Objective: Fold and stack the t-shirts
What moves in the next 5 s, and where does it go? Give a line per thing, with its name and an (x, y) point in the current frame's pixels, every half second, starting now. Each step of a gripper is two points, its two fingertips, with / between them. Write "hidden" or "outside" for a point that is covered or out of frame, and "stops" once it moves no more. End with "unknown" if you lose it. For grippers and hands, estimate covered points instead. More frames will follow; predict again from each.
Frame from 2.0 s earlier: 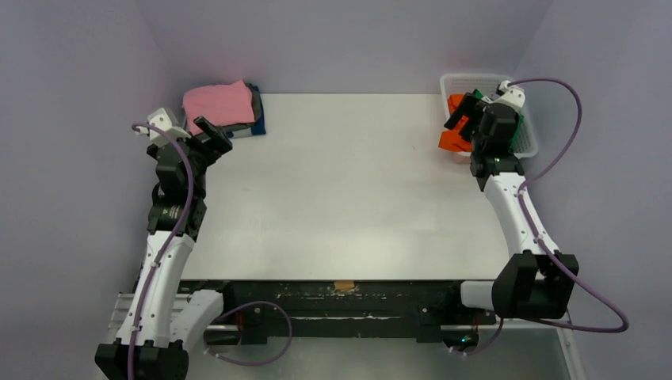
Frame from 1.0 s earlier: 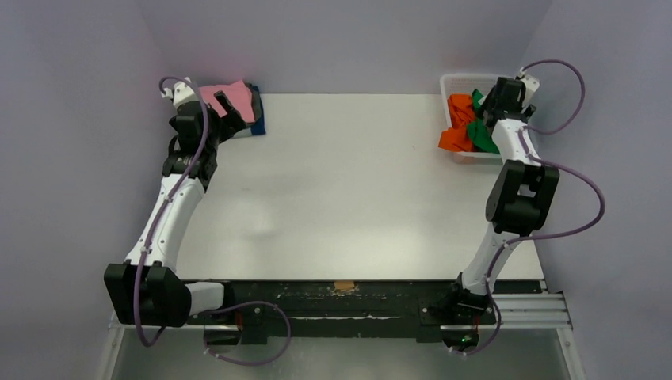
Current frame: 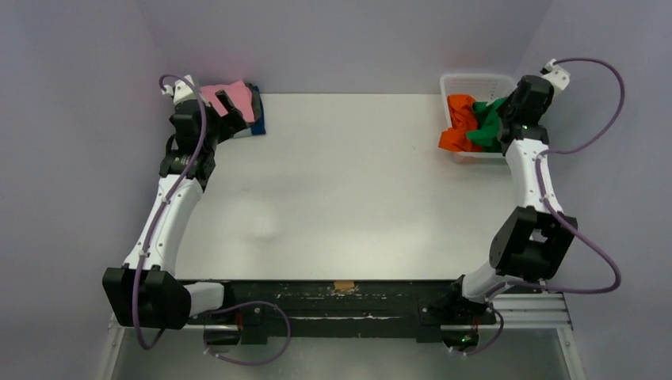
green t-shirt: (496, 122) (468, 97) (369, 83) (344, 198) (355, 219) (352, 219) (340, 208) (326, 190) (322, 184) stops
robot's left gripper: (210, 127)/(239, 113) (214, 137)/(242, 125) (213, 157)/(240, 142) (218, 198)/(241, 176) (257, 237)/(283, 222) (287, 221)/(312, 208) (303, 186)/(326, 173) (286, 140)/(306, 124) (264, 209)/(294, 201) (275, 253)/(296, 248) (286, 256)/(287, 255)
robot's right gripper: (511, 103)/(511, 103) (512, 13)/(512, 13) (387, 19)/(387, 19) (397, 123)/(410, 124) (423, 176)/(446, 183) (390, 201)/(411, 207) (346, 180)/(365, 184) (345, 161)/(366, 164) (380, 184)/(403, 186) (375, 185)/(394, 186) (390, 186)/(408, 187)

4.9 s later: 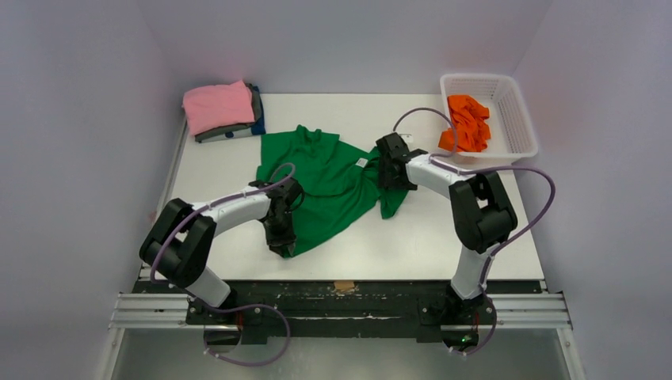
green t-shirt: (323, 184) (324, 183) (324, 183) (324, 183) (324, 183) (324, 183) (324, 182) (320, 173) (313, 159) (329, 156) (337, 168)
robot's left gripper: (285, 256)/(290, 255) (282, 254)/(282, 254) (279, 254)/(279, 254) (278, 254)/(278, 254) (277, 253)/(277, 253) (277, 253)/(277, 253) (275, 252)/(275, 252) (263, 234)/(263, 234) (231, 141)/(231, 141) (149, 113)/(149, 113) (124, 147)/(124, 147)
robot's right gripper: (387, 185)/(405, 187) (413, 190)/(427, 194) (392, 182)/(405, 184) (385, 187)/(395, 188) (390, 188)/(394, 188) (384, 188)/(393, 188) (391, 185)/(392, 185) (409, 171)/(409, 171) (457, 102)/(457, 102) (585, 30)/(585, 30) (619, 60)/(619, 60)

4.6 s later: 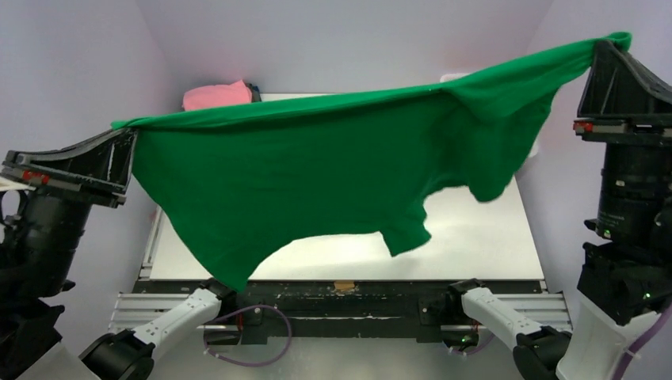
green t-shirt: (336, 158) (337, 170) (338, 181) (335, 188) (334, 187) (333, 187) (334, 189) (336, 205) (337, 225) stops
robot's left gripper: (139, 118)/(139, 118) (127, 144)/(127, 144) (201, 108)/(201, 108) (237, 124)/(237, 124) (240, 112)/(262, 100) (249, 119)/(274, 105) (270, 190)/(295, 177) (275, 232)/(301, 219) (279, 216)/(306, 204) (281, 186)/(306, 173) (278, 181)/(301, 168)
robot's right gripper: (601, 31)/(601, 31) (616, 63)/(616, 63) (499, 51)/(499, 51) (422, 87)/(422, 87) (385, 80)/(397, 82) (376, 98)/(392, 100) (378, 161)/(393, 165) (397, 200)/(413, 205) (398, 189)/(416, 195) (375, 168)/(391, 174) (354, 119)/(368, 124)

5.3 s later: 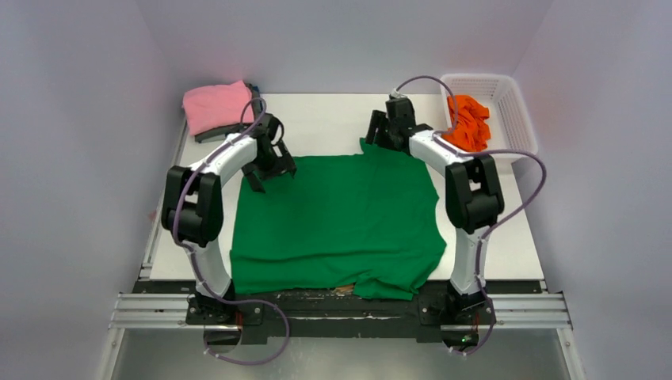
green t-shirt: (339, 222) (340, 220) (351, 203) (353, 182) (355, 171) stops
robot's left gripper: (266, 191)/(291, 177) (268, 209)/(293, 196) (289, 180)/(311, 165) (302, 142)/(314, 120) (284, 137)/(303, 117) (246, 217)/(268, 199) (253, 212)/(264, 198) (259, 211)/(267, 197) (270, 211)/(274, 202) (270, 209)/(271, 205) (270, 208)/(270, 208)
robot's right gripper: (366, 139)/(382, 143) (382, 183)/(398, 186) (387, 154)/(403, 159) (385, 124)/(399, 131) (388, 128)/(405, 135) (394, 167)/(413, 173) (398, 174)/(417, 181) (401, 176)/(421, 182) (403, 176)/(424, 182) (403, 178)/(424, 183) (405, 185)/(425, 189)

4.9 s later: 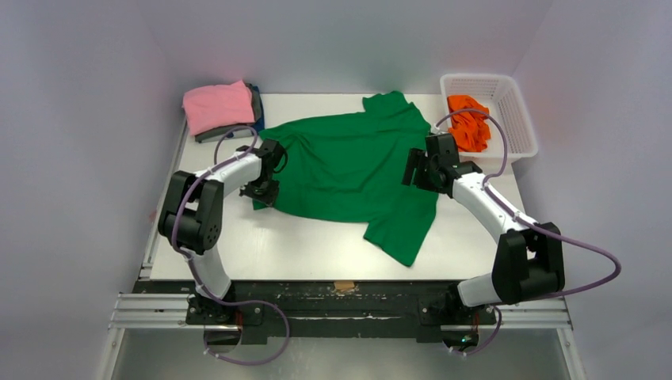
green t-shirt: (356, 171) (351, 176) (348, 180) (345, 186) (342, 192) (341, 185) (341, 176) (341, 171) stops
robot's left gripper: (271, 206)/(271, 206) (264, 229)/(264, 229) (264, 235)/(264, 235) (265, 239)/(265, 239) (262, 258)/(262, 258) (265, 238)/(265, 238) (263, 216)/(263, 216) (262, 196)/(262, 196) (240, 180)/(256, 157) (254, 197)/(273, 175) (264, 195)/(284, 176)
robot's right gripper: (404, 180)/(425, 185) (392, 237)/(411, 237) (387, 265)/(403, 264) (400, 269)/(400, 269) (414, 280)/(414, 280) (401, 226)/(401, 226) (403, 185)/(403, 185) (398, 159)/(398, 159) (384, 147)/(397, 149) (372, 172)/(386, 175) (361, 172)/(376, 173)

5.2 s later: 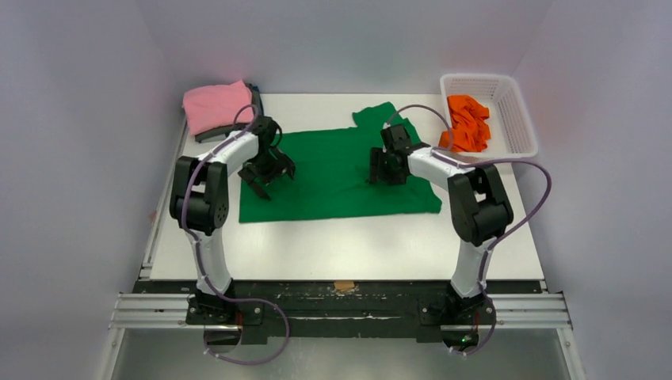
green t-shirt: (342, 170) (351, 196) (358, 222) (358, 223) (358, 223) (359, 222) (360, 221) (364, 218) stops
robot's left gripper: (270, 199)/(291, 180) (275, 227)/(299, 211) (280, 258)/(306, 243) (269, 204)/(294, 186) (251, 176)/(272, 159) (259, 177)/(281, 162) (260, 176)/(282, 161) (261, 182)/(283, 166) (271, 181)/(290, 165) (273, 180)/(282, 172) (278, 177)/(278, 177)
robot's right gripper: (371, 181)/(387, 182) (386, 207)/(402, 210) (400, 236)/(418, 241) (394, 186)/(413, 191) (387, 179)/(406, 182) (387, 177)/(406, 181) (396, 200)/(415, 203) (413, 191)/(430, 198) (415, 191)/(433, 198) (418, 188)/(436, 195) (420, 186)/(437, 192)

